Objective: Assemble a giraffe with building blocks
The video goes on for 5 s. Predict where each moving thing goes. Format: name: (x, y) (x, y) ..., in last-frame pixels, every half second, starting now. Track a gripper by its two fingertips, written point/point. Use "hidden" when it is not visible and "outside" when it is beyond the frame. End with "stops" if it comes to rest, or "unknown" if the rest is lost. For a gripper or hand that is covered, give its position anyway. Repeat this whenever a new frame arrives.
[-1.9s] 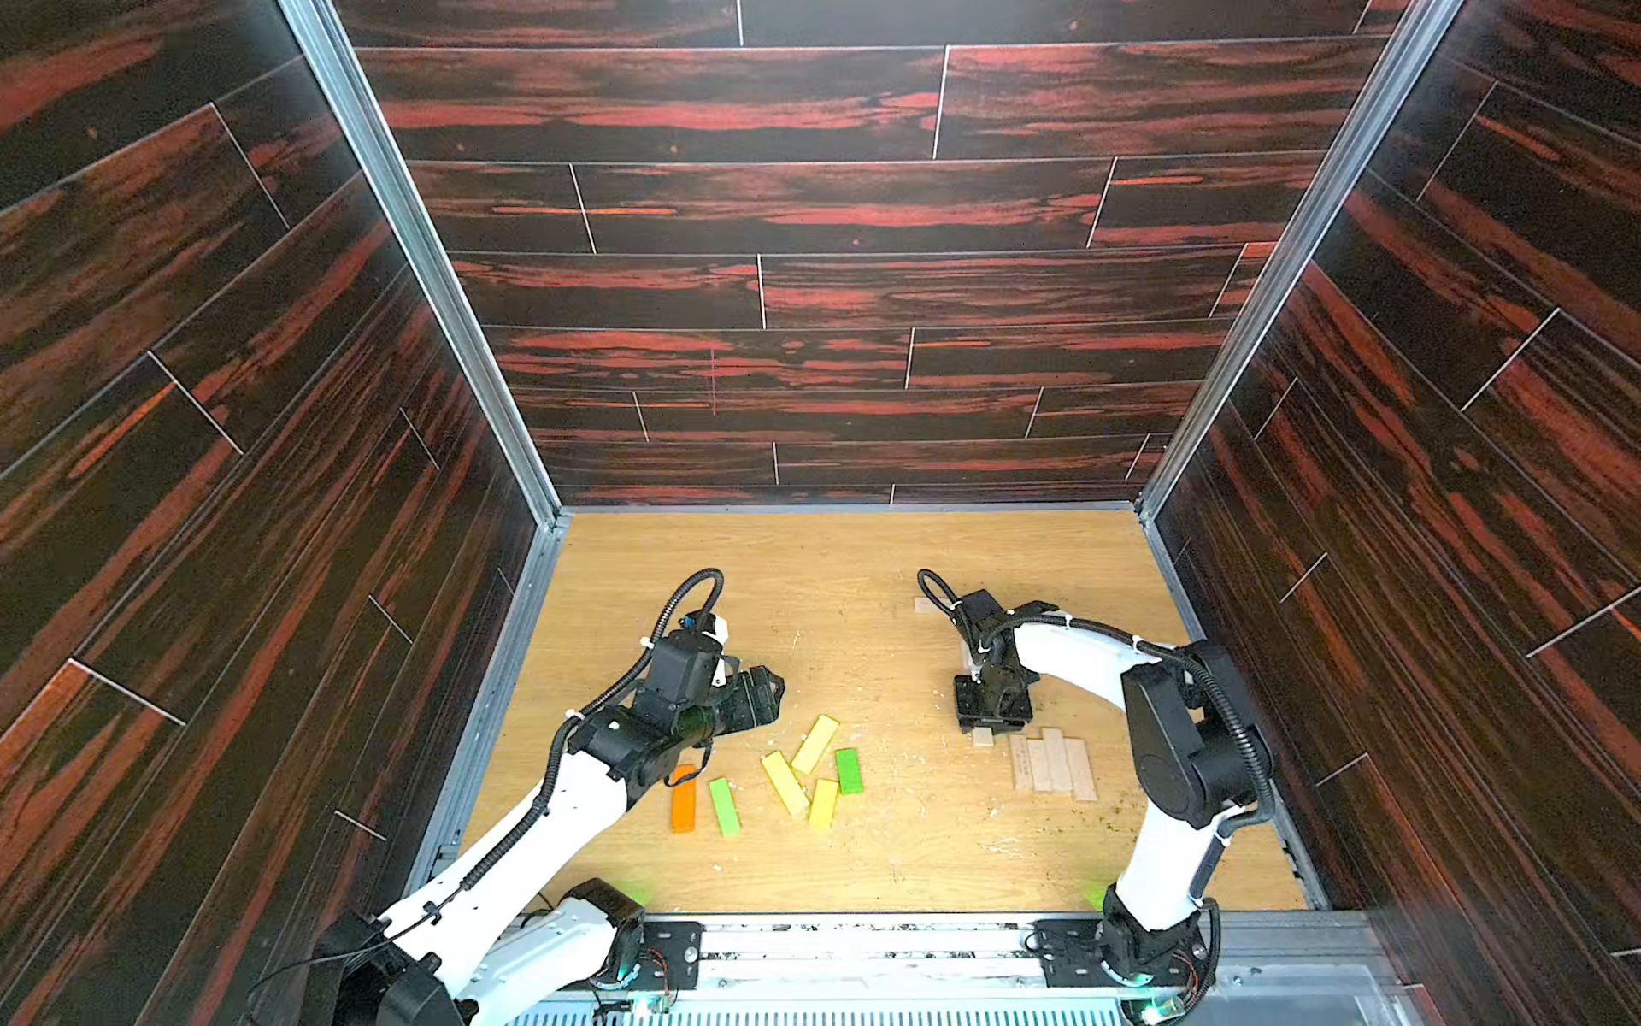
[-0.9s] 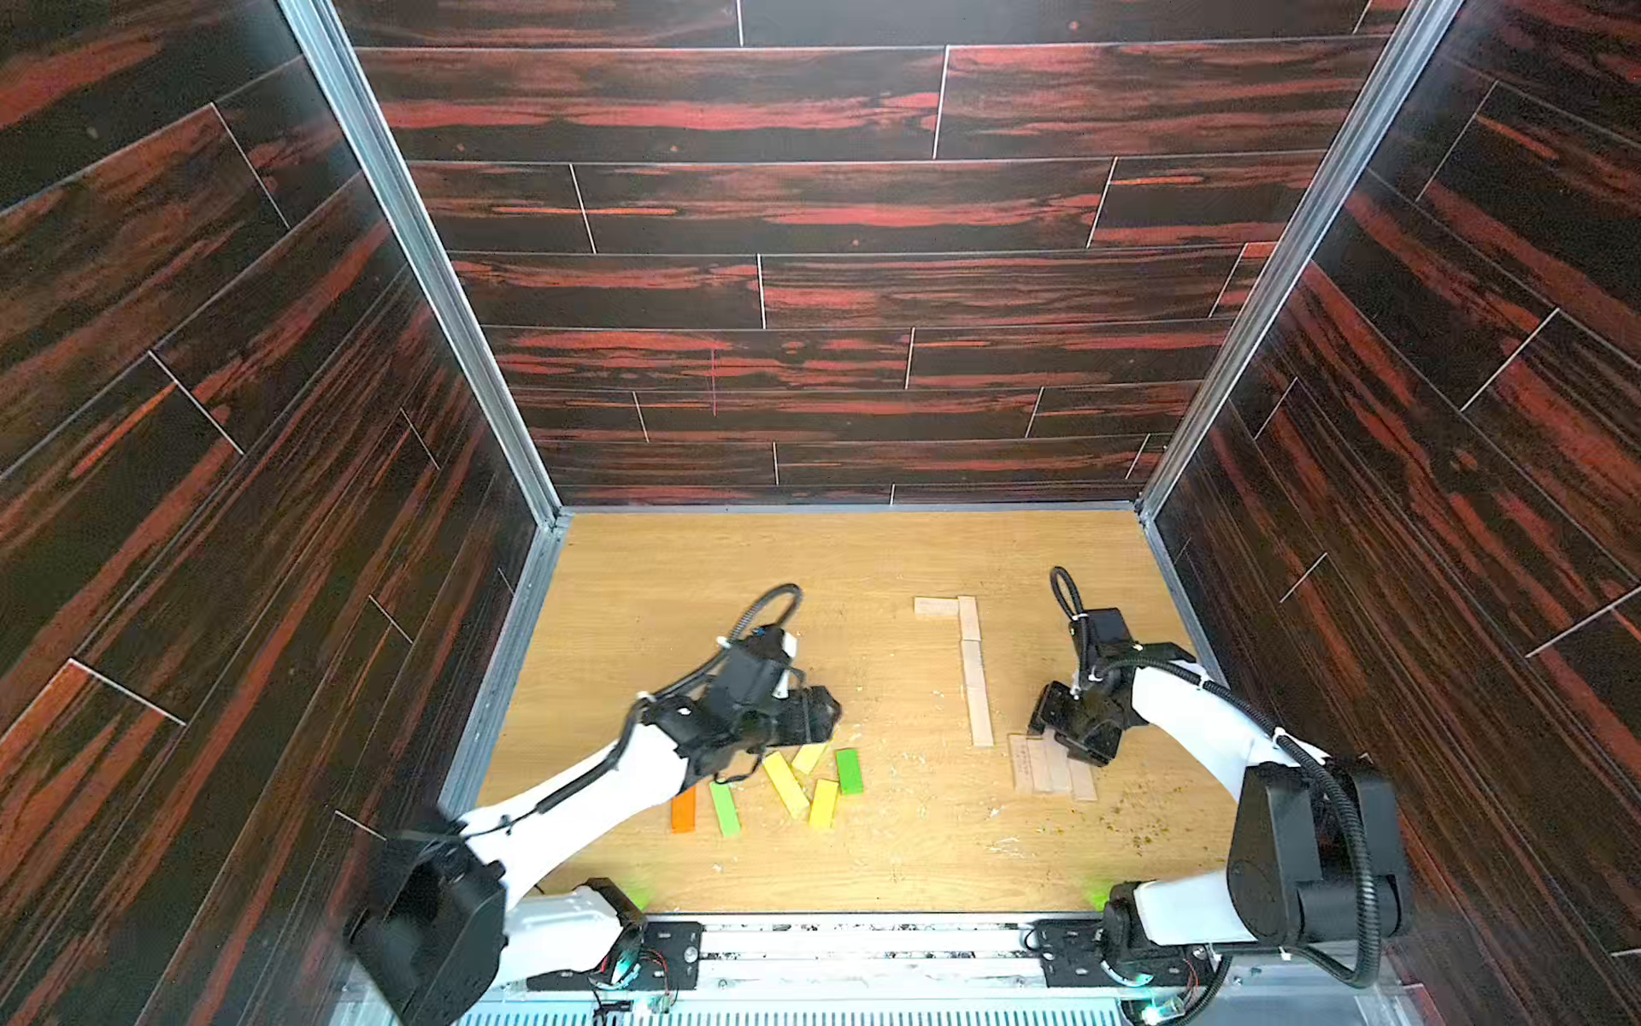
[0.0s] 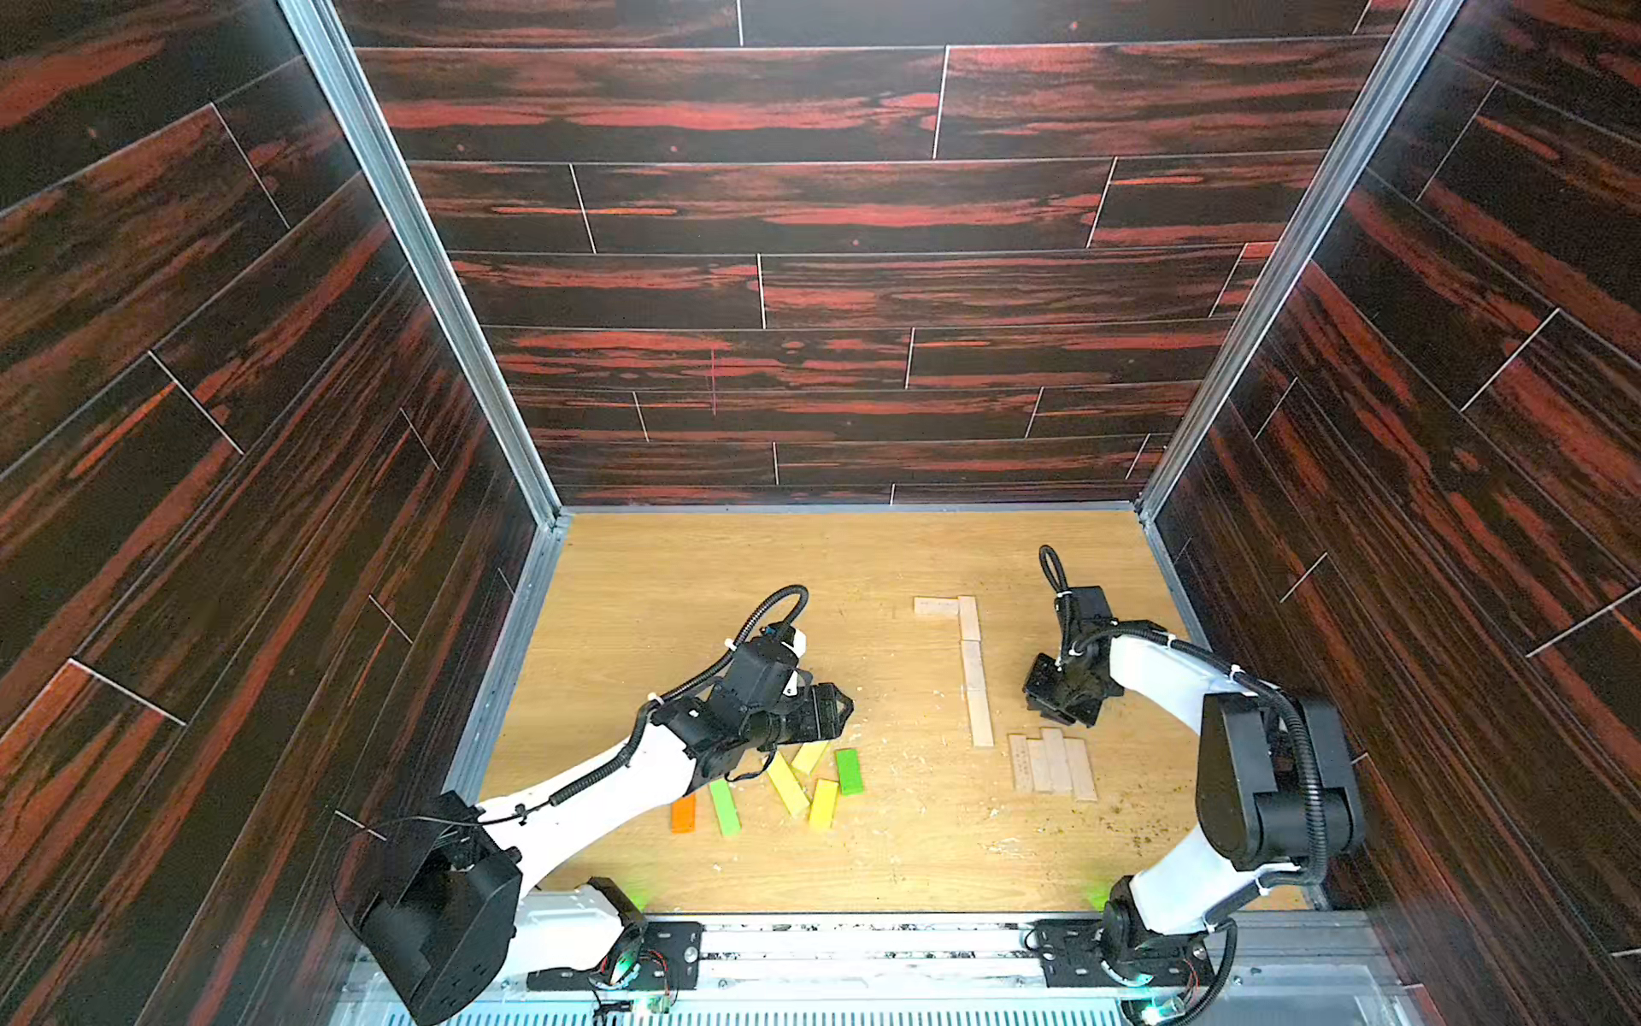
plain wooden block: (1021, 764) (1021, 772) (1023, 805) (1023, 805) (1023, 805) (1023, 805) (1004, 807) (974, 811) stops
plain wooden block: (1038, 764) (1041, 772) (1054, 816) (1054, 816) (1054, 816) (1054, 816) (1032, 818) (1000, 821) stops
plain wooden block: (1056, 759) (1062, 772) (1062, 772) (1062, 772) (1063, 773) (1064, 775) (1055, 782) (1046, 761) (1046, 727) stops
robot's right gripper: (1034, 701)/(1045, 708) (1024, 736)/(1033, 741) (1028, 768)/(1043, 776) (1038, 725)/(1069, 739) (1035, 732)/(1070, 746) (1034, 732)/(1073, 746) (1037, 747)/(1065, 756) (1044, 727)/(1062, 734) (1047, 679)/(1063, 689) (1062, 698)/(1074, 712) (1069, 722)/(1078, 739)

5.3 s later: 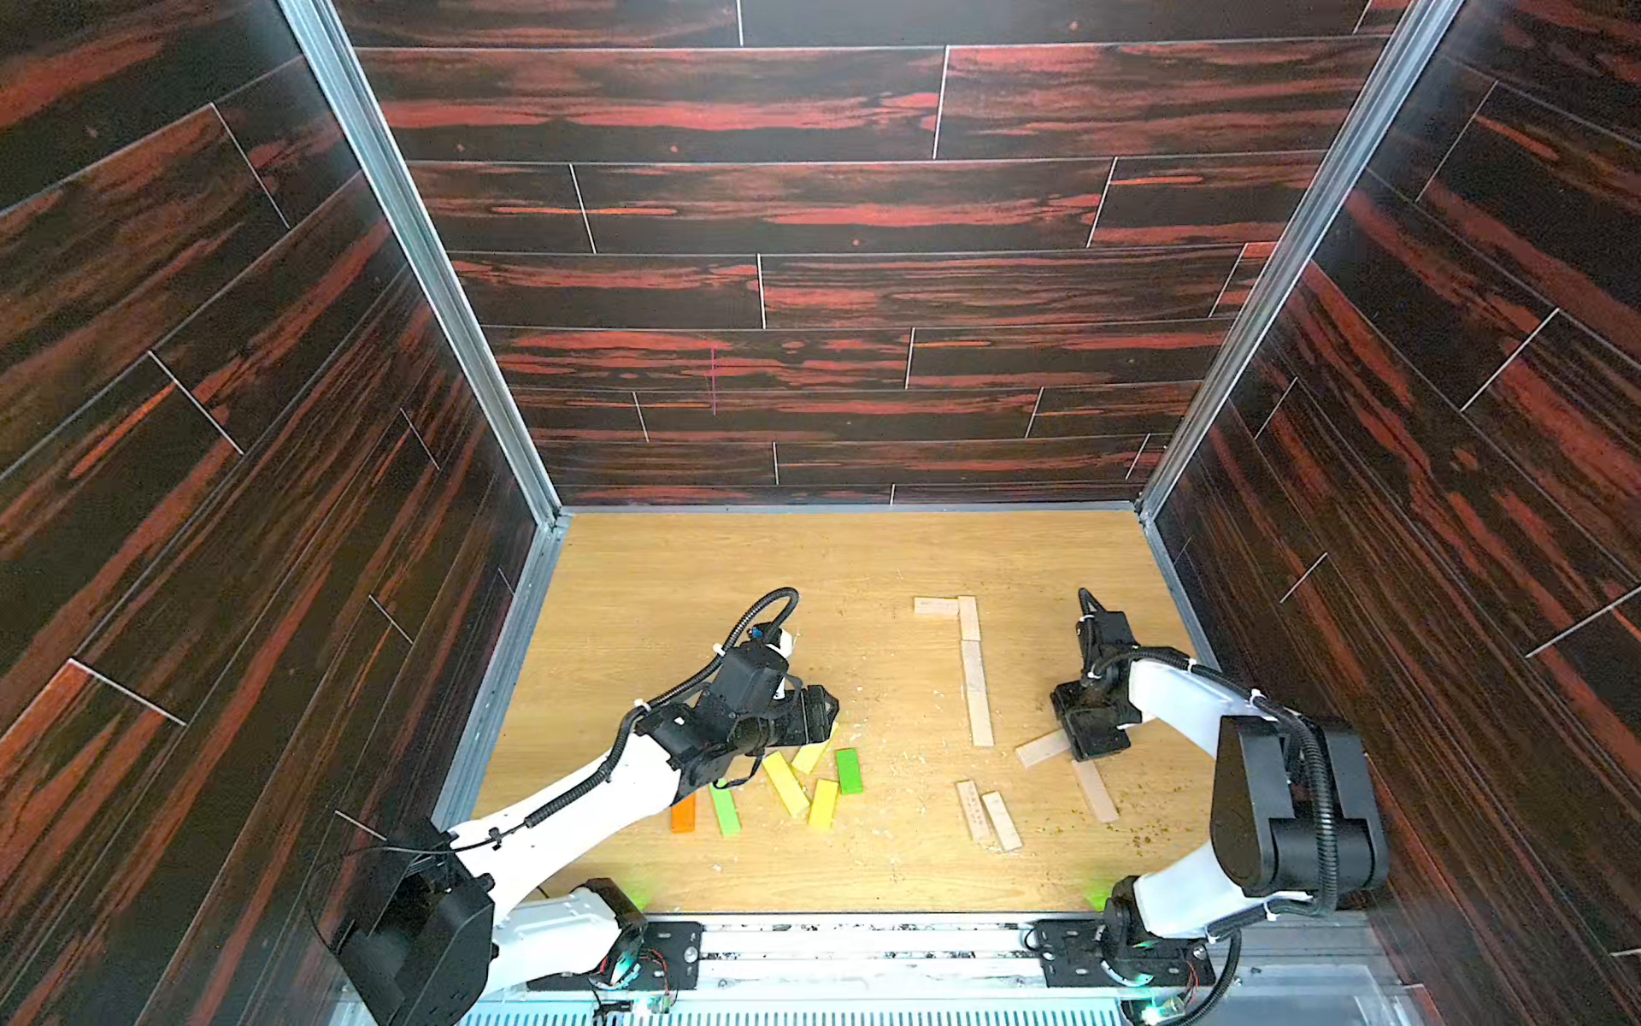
robot's left gripper: (790, 709)/(837, 706) (782, 706)/(829, 702) (777, 708)/(824, 703) (774, 705)/(821, 700) (792, 712)/(838, 712) (821, 729)/(866, 737) (823, 730)/(869, 739) (821, 732)/(866, 741) (822, 731)/(867, 741) (837, 730)/(883, 741) (844, 731)/(890, 743)
robot's right gripper: (1067, 716)/(1081, 750) (1045, 725)/(1061, 761) (1042, 735)/(1047, 752) (1029, 727)/(1032, 745) (1027, 726)/(1030, 744) (1025, 725)/(1027, 742) (1021, 723)/(1023, 741) (1016, 705)/(1021, 744) (1042, 699)/(1047, 755) (1093, 747)/(1089, 804) (1103, 759)/(1093, 813)

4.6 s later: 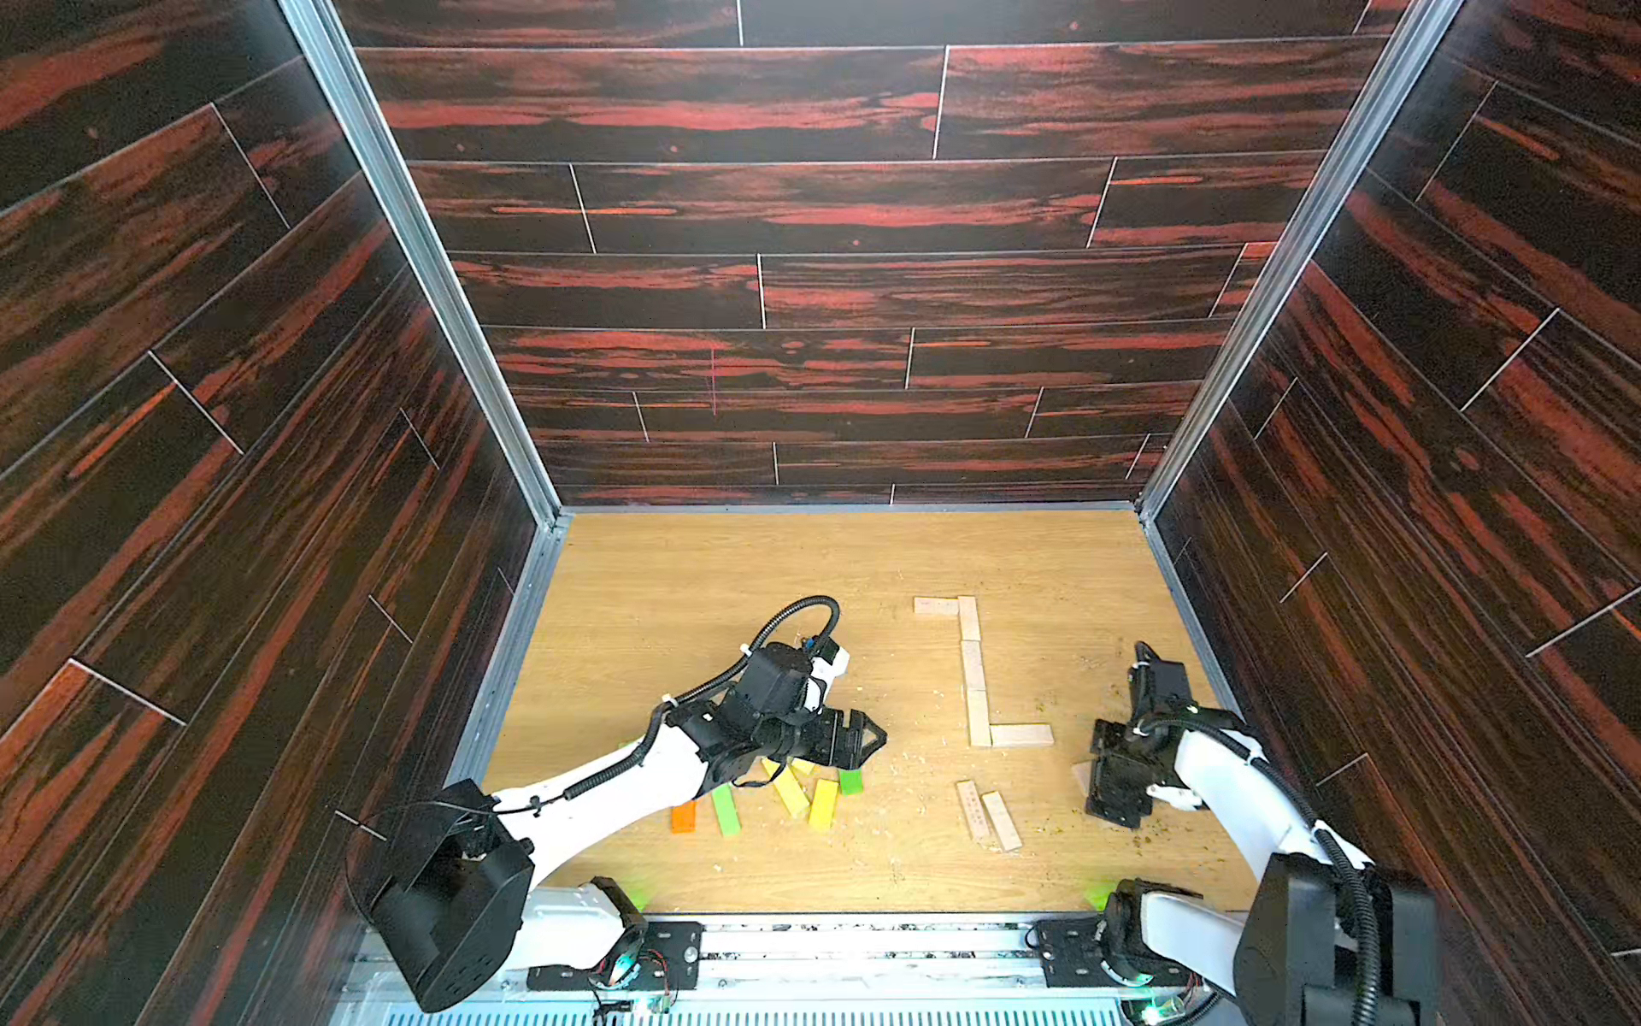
plain wooden block: (1097, 795) (1100, 790) (1104, 781) (1126, 734) (1103, 731) (1090, 723) stops
robot's left gripper: (840, 729)/(886, 740) (844, 731)/(890, 743) (844, 731)/(889, 743) (845, 732)/(890, 745) (878, 734)/(922, 750) stops
robot's right gripper: (1100, 752)/(1094, 809) (1103, 762)/(1092, 811) (1106, 775)/(1101, 793) (1135, 721)/(1133, 739) (1107, 719)/(1109, 736) (1089, 710)/(1093, 729) (1089, 714)/(1094, 735) (1083, 715)/(1089, 735) stops

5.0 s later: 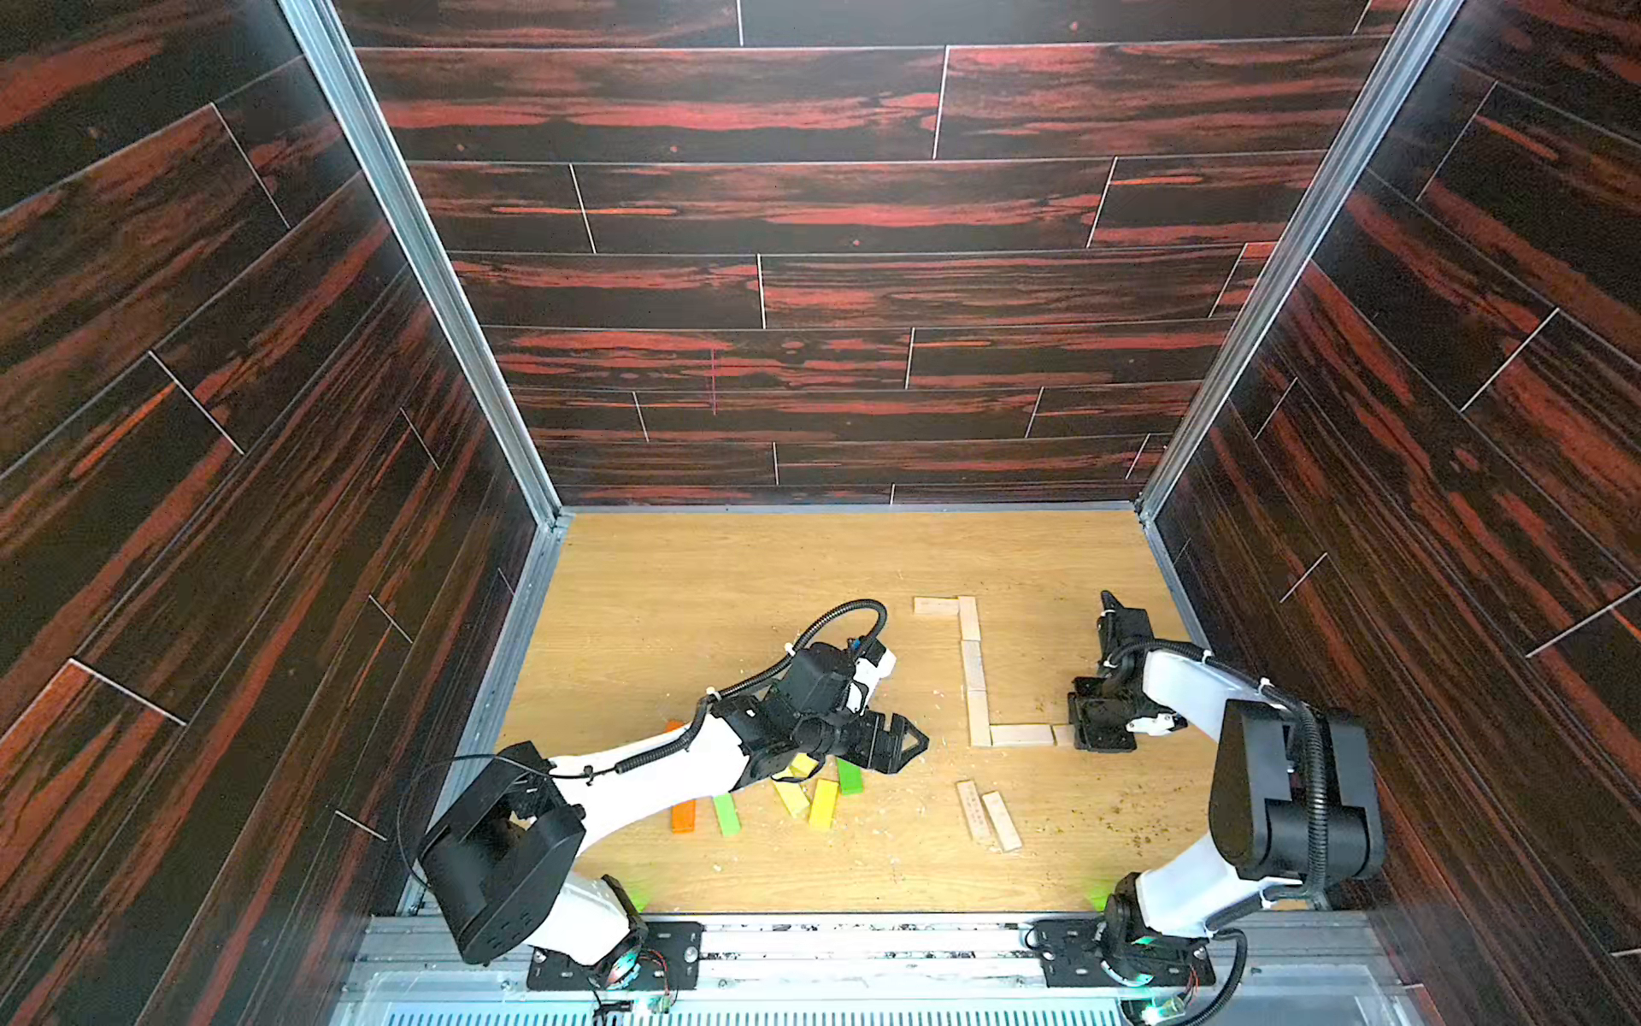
plain wooden block: (1000, 821) (1000, 821) (1000, 821) (1000, 821) (1000, 821) (1000, 821) (1000, 821) (1004, 821) (1021, 815) (1059, 735) (1111, 670)
robot's right gripper: (1079, 721)/(1083, 743) (1077, 723)/(1080, 741) (1074, 716)/(1079, 745) (1089, 693)/(1102, 737) (1015, 709)/(1052, 736) (990, 785)/(1030, 801) (985, 805)/(1021, 818) (987, 804)/(1013, 813) (1006, 818)/(1035, 827) (1035, 778)/(1050, 784) (1106, 642)/(1122, 645)

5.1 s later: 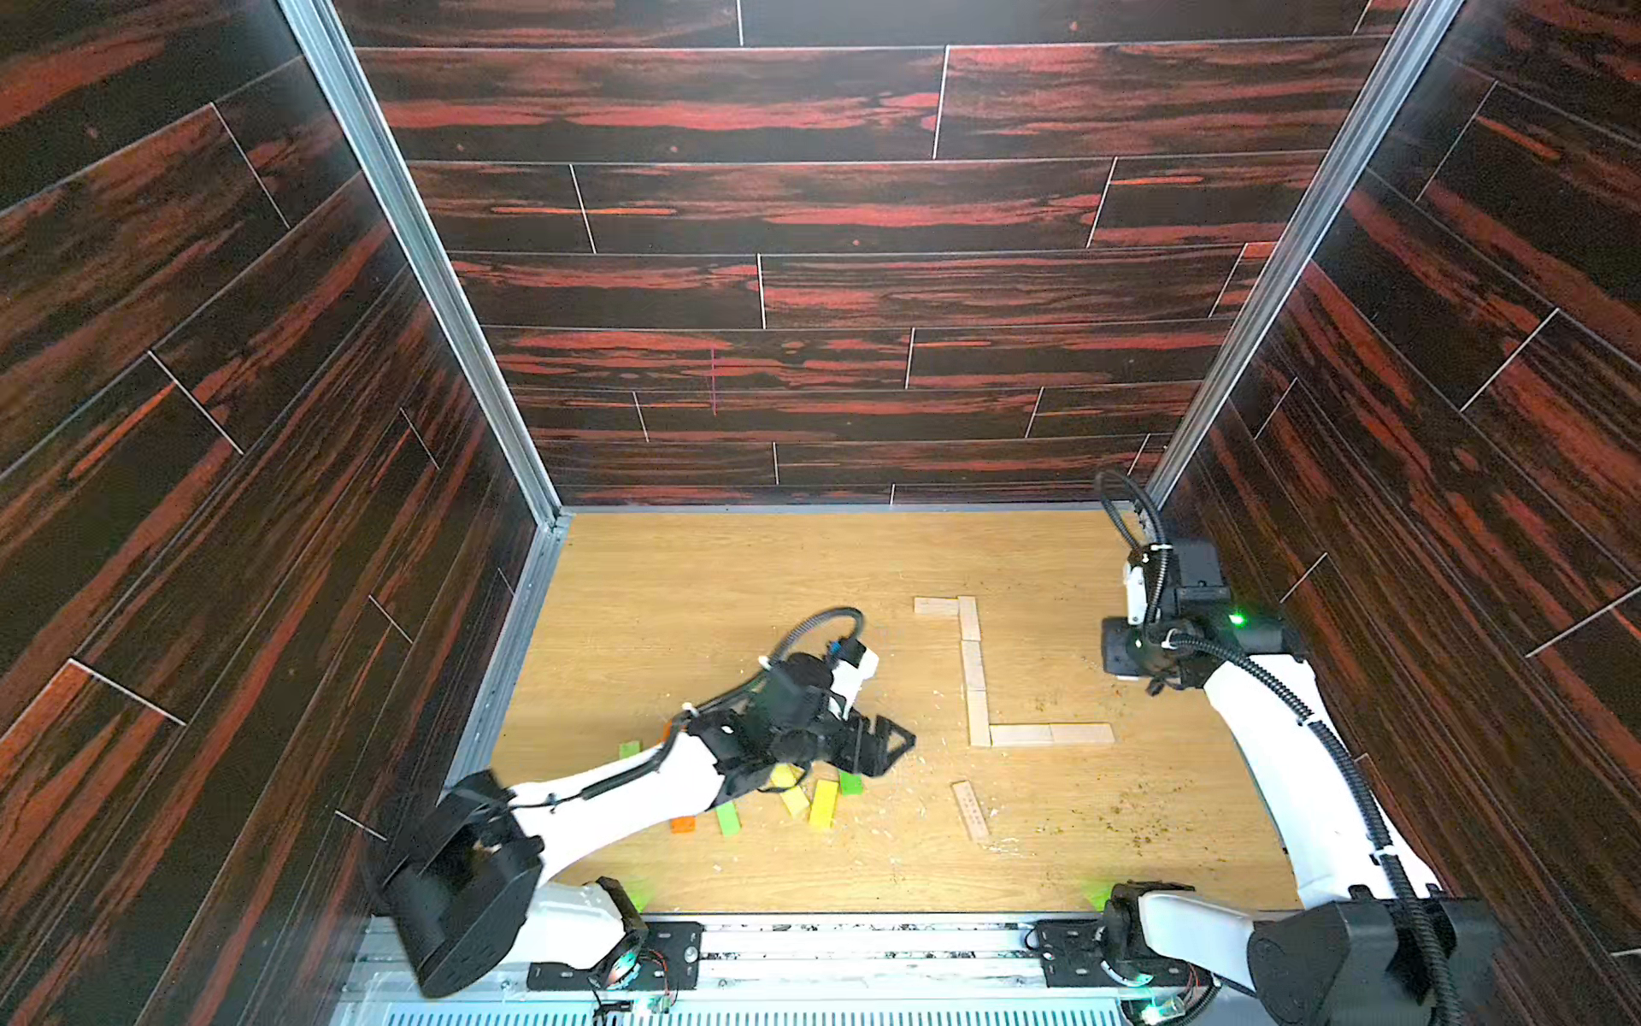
plain wooden block: (1128, 657) (1126, 757) (1131, 795) (1135, 795) (1132, 781) (1129, 777) stops
robot's right gripper: (1121, 645)/(1139, 645) (1123, 752)/(1138, 748) (1126, 794)/(1140, 788) (1131, 795)/(1143, 788) (1130, 778)/(1143, 772) (1129, 779)/(1142, 773) (1127, 777)/(1144, 769) stops

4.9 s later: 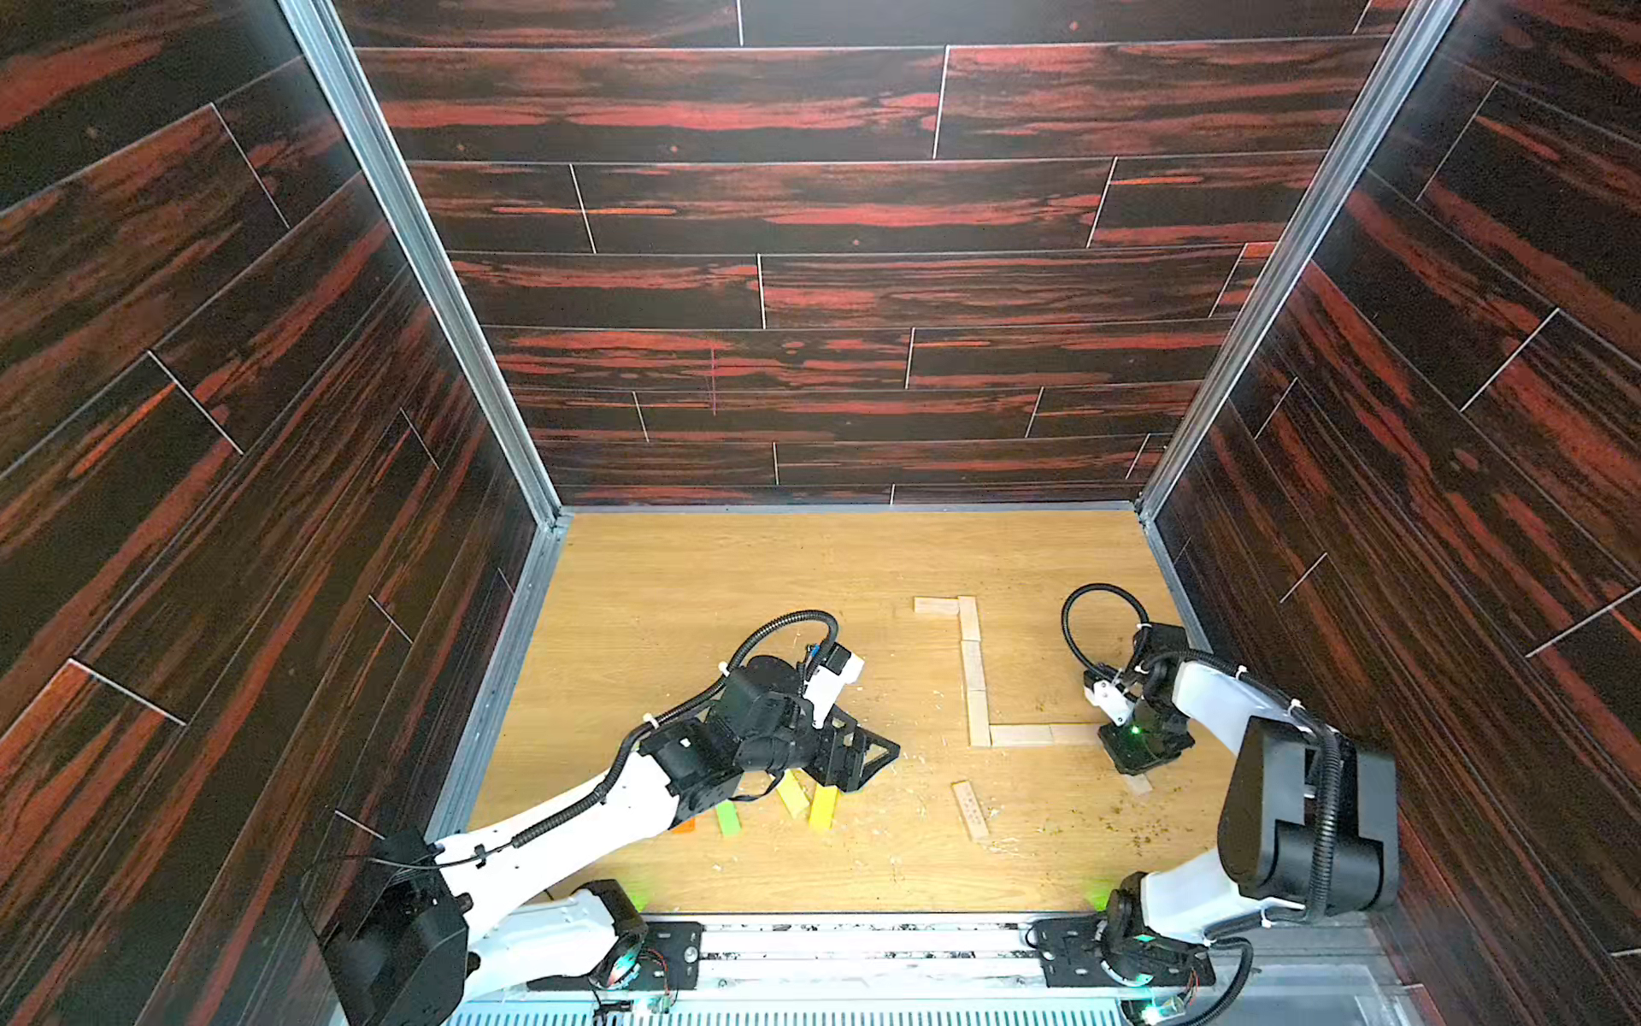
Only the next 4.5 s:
robot's left gripper: (858, 725)/(898, 752) (857, 725)/(898, 752) (857, 725)/(898, 752) (859, 723)/(901, 749) (830, 721)/(877, 741) (811, 713)/(862, 726) stops
robot's right gripper: (1125, 765)/(1139, 759) (1123, 764)/(1140, 757) (1116, 749)/(1152, 734) (1058, 612)/(1110, 595) (986, 747)/(1035, 747) (957, 809)/(1006, 813) (944, 803)/(986, 807) (965, 792)/(981, 796) (975, 782)/(995, 786) (973, 779)/(990, 783)

